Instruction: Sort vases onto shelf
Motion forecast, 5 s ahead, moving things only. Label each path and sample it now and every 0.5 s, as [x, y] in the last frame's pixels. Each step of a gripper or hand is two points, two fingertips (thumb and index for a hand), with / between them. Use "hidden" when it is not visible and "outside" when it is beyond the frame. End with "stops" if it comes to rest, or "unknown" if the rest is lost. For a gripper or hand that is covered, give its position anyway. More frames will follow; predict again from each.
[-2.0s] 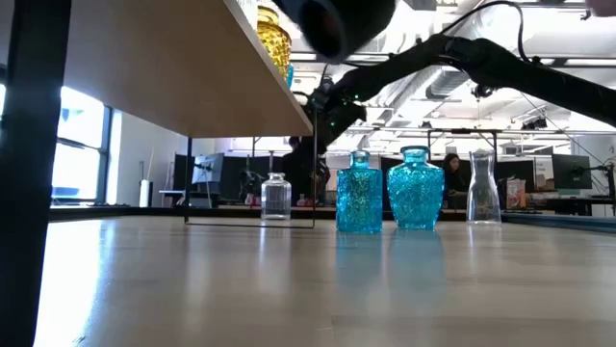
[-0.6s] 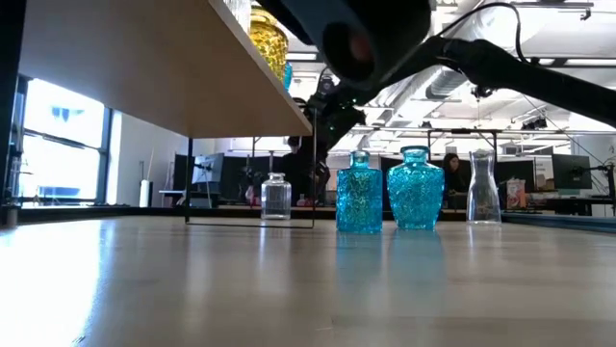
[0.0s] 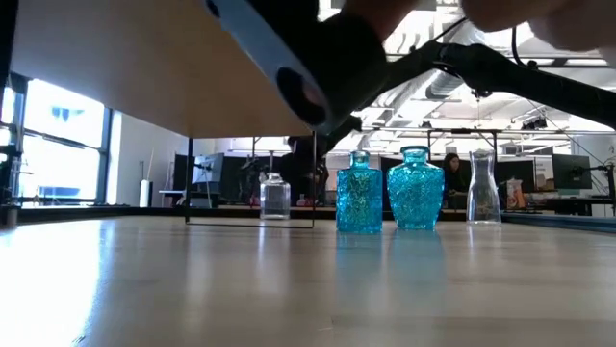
operator's hand: [314, 97]/[500, 24] [296, 102]/[486, 27] [409, 99]/[592, 12] [436, 103]/[585, 21] [414, 74]/[593, 14] [370, 35]/[606, 0] outside outside outside outside [239, 20]/[594, 21]
robot's right gripper: [280, 173]/[279, 178] [275, 173]/[274, 178] [284, 180]/[283, 182] [294, 191]/[293, 193] [285, 181]/[285, 181] [287, 177]/[287, 177] [283, 155]/[283, 156] [277, 154]/[276, 156] [273, 158]/[271, 161] [270, 158]/[268, 162] [271, 164]/[270, 168]

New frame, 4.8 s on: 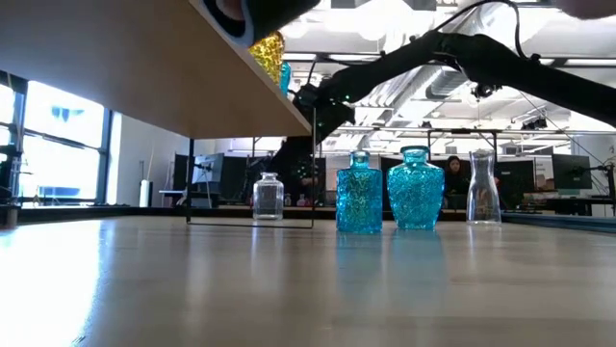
small clear glass vase: [269, 197] [269, 197] [269, 197] [269, 197] [273, 196] [278, 196] [277, 196] [274, 197] [276, 197] [283, 197] [302, 197]
operator's hand: [232, 14]/[587, 13] [249, 28]/[603, 33] [251, 31]/[606, 23] [203, 33]/[579, 36] [266, 50]/[590, 24] [360, 71]/[611, 4] [327, 57]/[585, 0] [345, 94]/[608, 0] [364, 79]/[614, 0] [512, 74]/[614, 0] outside
robot's right gripper: [270, 162]/[268, 165] [272, 163]/[271, 167] [274, 164]/[272, 168] [263, 162]/[261, 166] [272, 166]/[271, 171] [285, 172]/[284, 176] [282, 170]/[280, 175] [279, 176]/[277, 181] [279, 181]/[279, 181] [287, 185]/[287, 186] [307, 188]/[307, 188]

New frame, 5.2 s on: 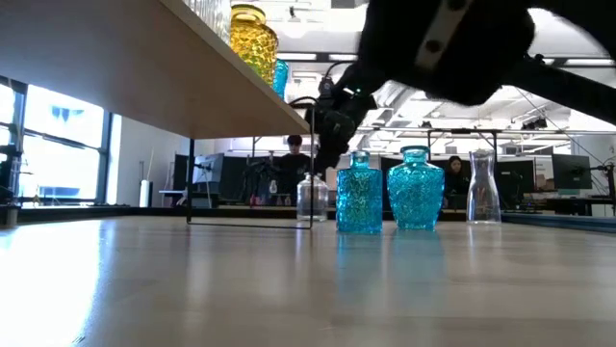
small clear glass vase: [312, 198] [324, 198] [335, 198] stops
robot's left gripper: outside outside outside outside outside outside outside [136, 18]/[136, 18] [55, 41]/[55, 41] [36, 49]/[36, 49] [43, 67]/[42, 67]
robot's right gripper: [319, 187]/[319, 187] [335, 183]/[335, 183] [334, 174]/[334, 179] [335, 168]/[335, 173] [338, 175]/[337, 179] [336, 180]/[335, 182] stops

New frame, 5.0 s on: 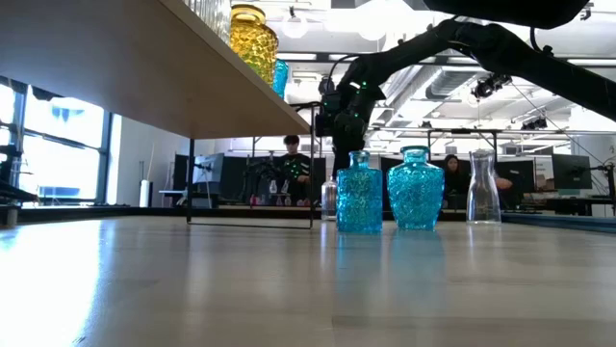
wooden shelf with black legs: [154, 120] [155, 120] [156, 120] [157, 120] [158, 120] [158, 120] [158, 120] [169, 120] [188, 120] [209, 120] [218, 120]
robot's left gripper: [43, 67]/[42, 67] [19, 39]/[19, 39] [27, 26]/[27, 26] [42, 28]/[42, 28] [19, 27]/[19, 27] outside outside outside [18, 20]/[18, 20] [62, 21]/[62, 21] [75, 23]/[75, 23]

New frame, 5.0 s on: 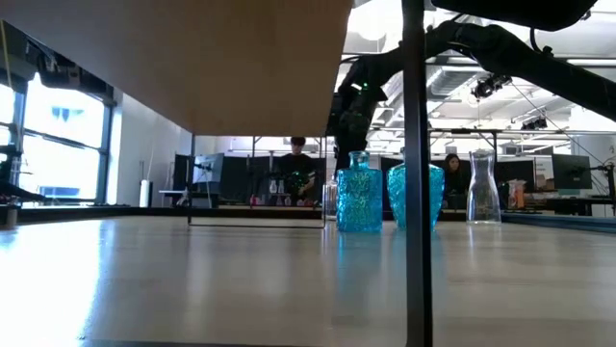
small clear glass vase: [341, 193] [347, 185] [354, 177] [366, 142] [375, 103] [372, 49] hidden hidden hidden [360, 13] [340, 17]
robot's left gripper: [75, 23]/[75, 23] outside outside [101, 4]/[101, 4] [143, 36]/[143, 36] [125, 40]/[125, 40] [125, 22]/[125, 22] [155, 23]/[155, 23] [182, 22]/[182, 22] outside outside
robot's right gripper: [338, 180]/[338, 180] [341, 175]/[341, 175] [351, 168]/[351, 168] [359, 142]/[359, 142] [377, 84]/[377, 84] [379, 21]/[379, 21] outside outside outside outside outside

